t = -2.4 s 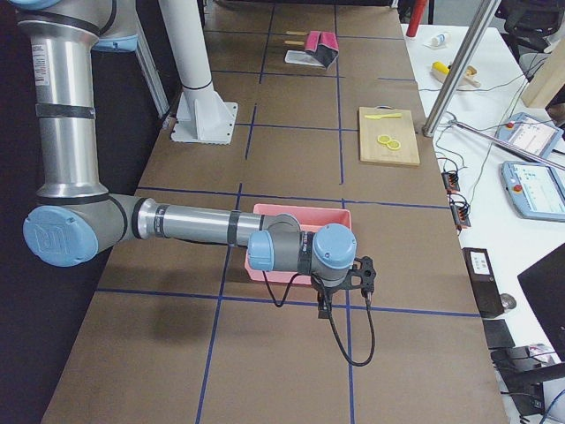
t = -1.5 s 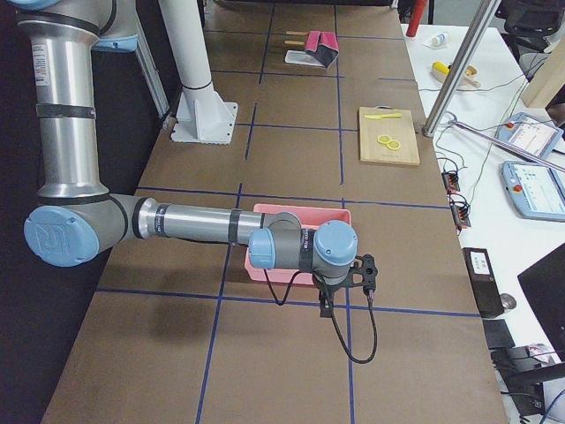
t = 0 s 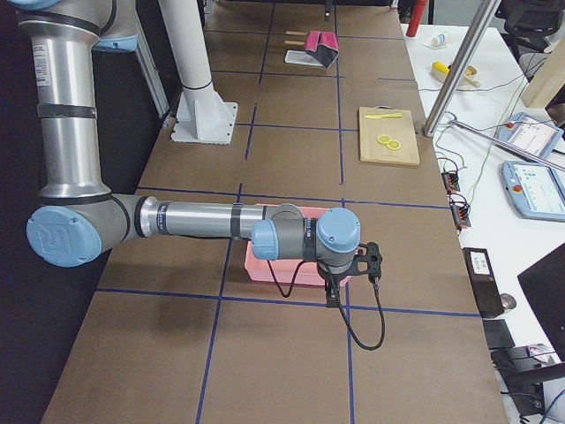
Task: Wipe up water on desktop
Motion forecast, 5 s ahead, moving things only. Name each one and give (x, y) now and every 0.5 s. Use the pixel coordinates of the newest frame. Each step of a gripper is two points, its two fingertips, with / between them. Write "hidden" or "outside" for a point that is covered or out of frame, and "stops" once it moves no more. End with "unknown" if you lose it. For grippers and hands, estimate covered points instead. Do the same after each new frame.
pink and grey cloth: (322, 47) (322, 47) (322, 47) (322, 47) (322, 47) (322, 47) (322, 47) (322, 46) (322, 42) (322, 37) (321, 31)
robot's left gripper: (325, 21)/(325, 25) (321, 29)/(321, 32) (319, 31)/(319, 35) (318, 34)/(318, 36) (318, 35)/(318, 36) (318, 35)/(318, 36) (318, 35)/(318, 35) (319, 33)/(319, 33) (320, 30)/(320, 30) (319, 18)/(319, 18) (323, 5)/(323, 5)
robot's right gripper: (330, 267)/(331, 299) (331, 266)/(332, 298) (331, 265)/(333, 297) (331, 265)/(332, 297) (331, 265)/(332, 297) (331, 265)/(333, 297) (332, 265)/(333, 297) (331, 265)/(333, 297) (331, 265)/(333, 297) (335, 251)/(339, 283) (336, 235)/(344, 264)

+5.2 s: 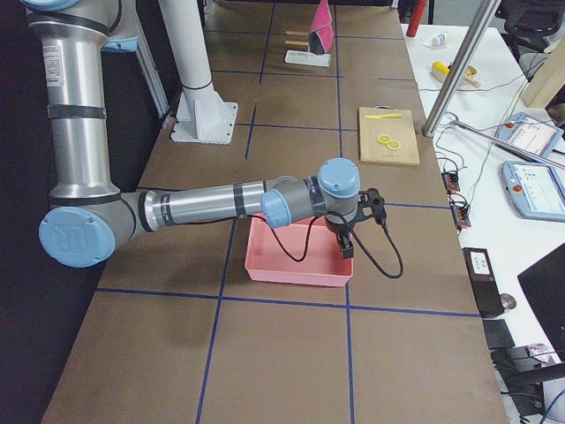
pink and grey cloth: (321, 29) (322, 43) (322, 56) (322, 70) (322, 82) (318, 88) (315, 94) (312, 96) stops
robot's left gripper: (325, 2)/(325, 2) (326, 16)/(326, 16) (332, 31)/(332, 31) (335, 45)/(335, 45) (328, 58)/(329, 58) (325, 66)/(325, 66) (320, 70)/(320, 70) (315, 71)/(315, 71) stops
robot's right gripper: (337, 224)/(345, 253) (339, 172)/(347, 197) (332, 124)/(341, 146) (309, 97)/(319, 115) (299, 88)/(311, 104) (296, 85)/(309, 100) (295, 85)/(308, 99) (294, 85)/(307, 99) (294, 86)/(307, 100) (298, 88)/(304, 95) (301, 91)/(301, 91)

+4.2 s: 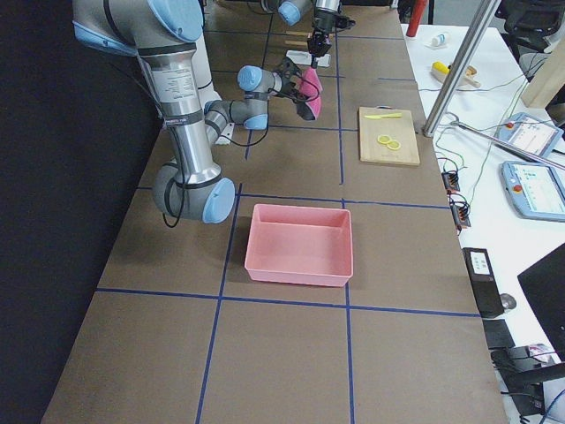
pink and grey cloth: (309, 95) (309, 95) (307, 98) (302, 110) (298, 111) (295, 106) (287, 115) (279, 124) (276, 135) (295, 152) (314, 170)
robot's left gripper: (313, 71)/(313, 71) (313, 71)/(313, 71) (313, 71)/(313, 72) (309, 70)/(316, 71) (310, 61)/(321, 64) (324, 44)/(336, 44) (332, 26)/(341, 27) (332, 19)/(335, 24) (326, 8)/(326, 17) (323, 5)/(322, 14) (322, 4)/(322, 13)
robot's right gripper: (294, 86)/(306, 99) (300, 90)/(302, 92) (301, 90)/(302, 91) (301, 90)/(302, 90) (301, 88)/(302, 88) (292, 83)/(292, 83) (282, 86)/(282, 87) (273, 96)/(273, 96) (274, 114)/(274, 114) (292, 142)/(291, 142) (320, 165)/(320, 165)

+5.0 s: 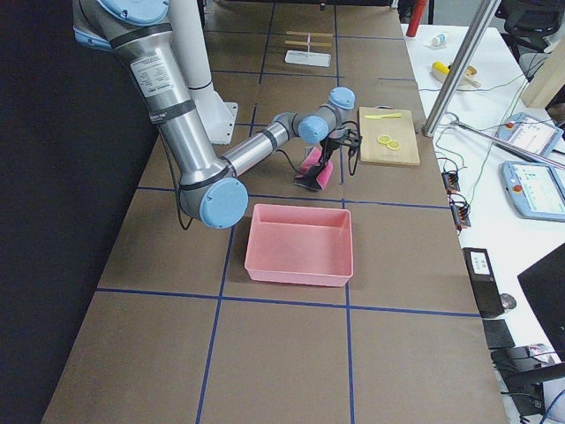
pink and grey cloth: (315, 171) (318, 175) (320, 177) (288, 164) (261, 153) (272, 159) (284, 164) (299, 169) (314, 172) (319, 180) (317, 191)
robot's left gripper: (322, 4)/(322, 13) (321, 5)/(321, 14) outside/(325, 4) outside/(327, 1) stops
robot's right gripper: (322, 166)/(322, 166) (332, 174)/(332, 175) (313, 162)/(313, 162) (274, 145)/(273, 145) (243, 133)/(243, 134) (263, 143)/(263, 144) (288, 156)/(288, 157) (305, 167)/(305, 167) (320, 166)/(320, 166) (331, 148)/(331, 148) (331, 140)/(331, 141)

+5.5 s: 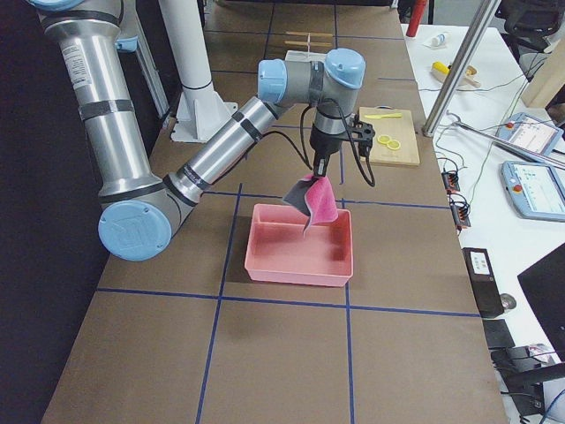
pink and grey cloth: (314, 201) (306, 226) (299, 245) stops
robot's right gripper: (317, 178)/(317, 178) (308, 195)/(308, 197) (308, 189)/(308, 205) (320, 198)/(322, 223) (319, 228)/(324, 256) (310, 261)/(313, 292) (307, 274)/(309, 307) (310, 275)/(311, 308) (313, 276)/(315, 309) (316, 283)/(319, 316) (317, 282)/(320, 315)

